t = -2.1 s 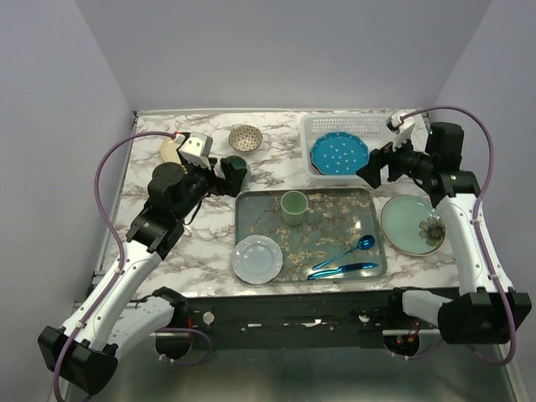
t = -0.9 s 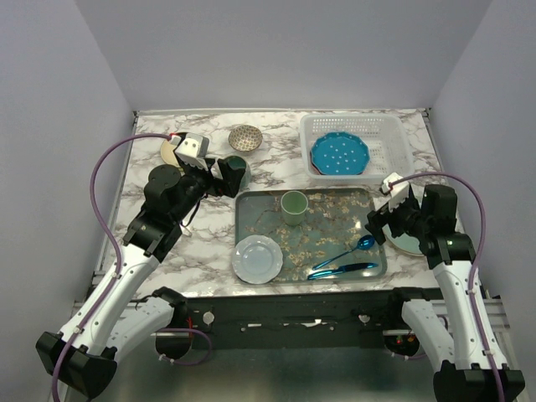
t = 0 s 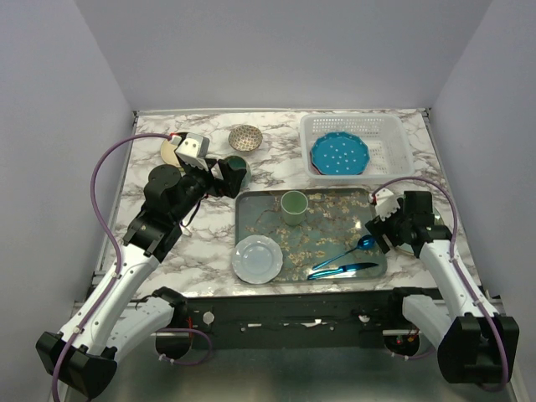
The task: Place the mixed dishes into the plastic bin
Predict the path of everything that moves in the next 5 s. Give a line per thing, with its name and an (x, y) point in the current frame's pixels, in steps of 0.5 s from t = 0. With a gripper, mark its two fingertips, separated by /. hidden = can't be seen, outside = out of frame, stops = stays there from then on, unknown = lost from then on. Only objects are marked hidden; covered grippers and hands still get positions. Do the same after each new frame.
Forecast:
mint green flower plate: (413, 224) (413, 224) (413, 224) (413, 223) (412, 220) (410, 219) (408, 219) (403, 219) (395, 220) (391, 214) (393, 205)
robot's left gripper: (217, 160)/(245, 168) (218, 159)/(245, 168) (218, 159)/(245, 168) (218, 159)/(245, 168) (220, 160)/(247, 169) (265, 171)/(281, 174) (324, 192)/(338, 184) (352, 212)/(368, 198) (365, 213)/(381, 197) (369, 215)/(378, 206) (371, 214)/(373, 212)
robot's right gripper: (378, 240)/(399, 225) (387, 238)/(396, 231) (387, 241)/(394, 236) (389, 235)/(393, 233) (390, 231)/(392, 230) (394, 223)/(394, 223) (394, 223)/(394, 223) (393, 218)/(393, 218) (385, 223)/(385, 223) (380, 226)/(380, 226) (378, 231)/(378, 231)

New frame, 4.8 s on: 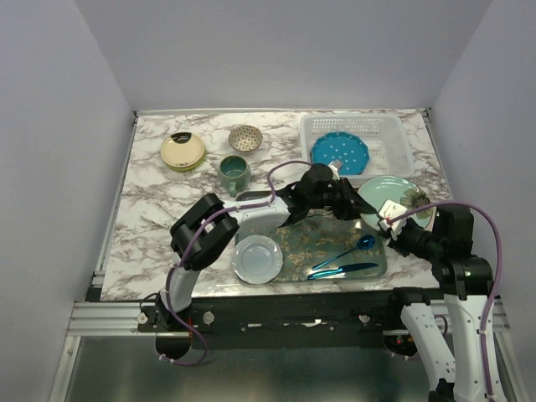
mint green flower plate: (394, 203) (388, 208) (365, 214) (350, 204) (336, 194) (341, 192) (346, 189) (350, 182) (355, 165) (357, 145) (350, 141)
robot's left gripper: (373, 212)/(375, 211) (368, 215)/(369, 213) (345, 216)/(347, 215) (328, 214)/(330, 214) (318, 202)/(320, 201) (322, 196)/(324, 195) (330, 197)/(331, 196) (313, 185)/(326, 183) (249, 160)/(270, 160) (217, 171)/(245, 178) (209, 171)/(239, 178)
robot's right gripper: (380, 229)/(380, 229) (373, 236)/(378, 228) (371, 220)/(388, 200) (380, 191)/(403, 184) (369, 197)/(382, 192) (365, 197)/(372, 194) (367, 194)/(368, 193) (369, 188)/(369, 188) (377, 165)/(377, 165) (375, 147)/(375, 147) (364, 148)/(364, 148)

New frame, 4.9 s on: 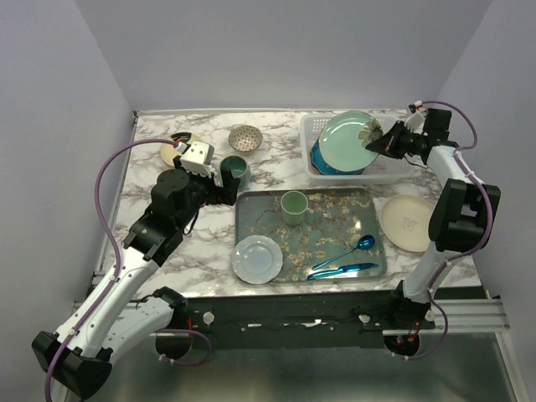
mint green flower plate: (351, 141) (348, 143) (345, 145) (342, 149) stops
robot's right gripper: (368, 147)/(368, 147) (360, 148)/(361, 148) (356, 146)/(360, 148) (353, 146)/(365, 151) (352, 149)/(368, 152) (359, 144)/(382, 142) (364, 160)/(387, 149) (368, 200)/(389, 182) (378, 236)/(397, 218) (386, 235)/(397, 224) (386, 234)/(394, 227)

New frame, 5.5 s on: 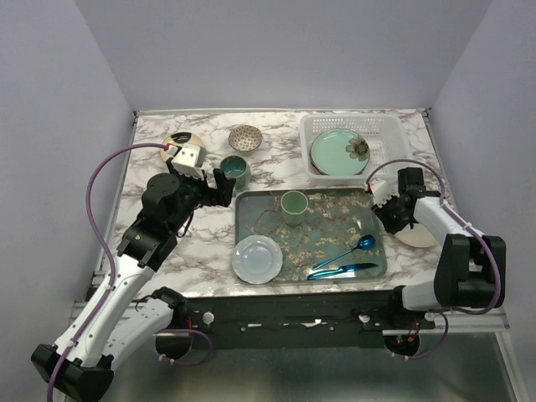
large cream plate: (414, 220) (414, 220) (411, 213) (406, 204) (379, 208) (367, 209) (360, 207) (356, 201) (344, 156) (353, 133) (347, 136)
robot's left gripper: (205, 170)/(234, 178) (205, 170)/(234, 178) (209, 172)/(237, 180) (247, 181)/(266, 191) (301, 206)/(314, 205) (332, 213)/(351, 213) (335, 210)/(338, 211) (330, 201)/(330, 201) (311, 160)/(311, 160) (326, 130)/(326, 130) (319, 140)/(319, 140)
robot's right gripper: (386, 230)/(391, 225) (386, 229)/(388, 227) (393, 225)/(393, 225) (389, 230)/(389, 230) (376, 237)/(376, 237) (366, 238)/(366, 238) (361, 238)/(361, 238) (351, 248)/(356, 229) (359, 211)/(376, 193) (367, 205)/(387, 190) (371, 203)/(393, 190)

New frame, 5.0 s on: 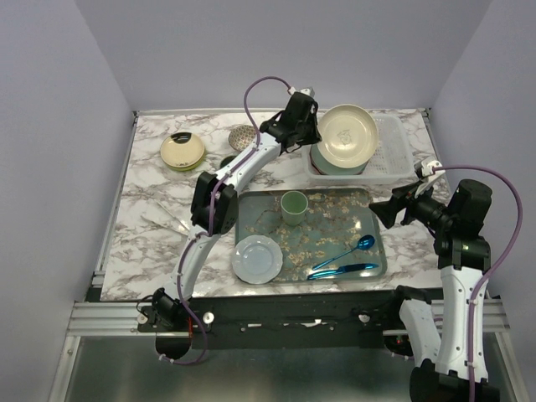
large cream plate: (347, 136) (344, 138) (343, 142) (342, 145) (341, 151) stops
robot's left gripper: (319, 138)/(319, 138) (317, 142)/(317, 142) (315, 144)/(321, 143) (311, 142)/(325, 139) (307, 135)/(323, 133) (295, 128)/(318, 129) (281, 123)/(307, 125) (232, 129)/(256, 125) (180, 150)/(198, 136) (163, 161)/(178, 143) (161, 165)/(174, 151)
robot's right gripper: (371, 203)/(393, 190) (373, 203)/(394, 190) (373, 203)/(395, 190) (374, 202)/(397, 190) (375, 202)/(397, 190) (375, 203)/(397, 191) (373, 206)/(394, 191) (367, 211)/(385, 191) (343, 202)/(355, 181) (327, 206)/(338, 186) (327, 206)/(338, 186)

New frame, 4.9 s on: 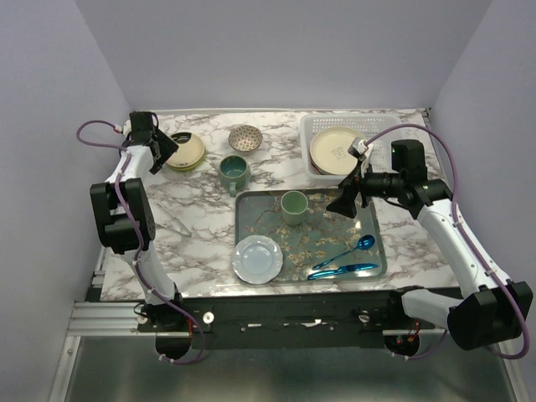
small cream plate with dark patch: (183, 149) (183, 149) (182, 150) (182, 151) (180, 151) (178, 149) (189, 139) (226, 141) (286, 170) (299, 175) (311, 180)
robot's left gripper: (161, 165)/(174, 151) (164, 170)/(175, 158) (165, 170)/(173, 162) (167, 165)/(168, 164) (164, 161)/(165, 161) (159, 155)/(159, 155) (165, 148)/(165, 148) (199, 144)/(199, 144) (259, 173)/(259, 173) (282, 183)/(282, 183) (291, 186)/(291, 186)
robot's right gripper: (327, 206)/(338, 186) (327, 206)/(338, 186) (327, 206)/(338, 186) (327, 205)/(339, 185) (328, 205)/(340, 185) (328, 205)/(340, 184) (328, 205)/(340, 184) (329, 206)/(340, 184) (330, 205)/(341, 182) (329, 183)/(347, 175) (331, 179)/(342, 177)

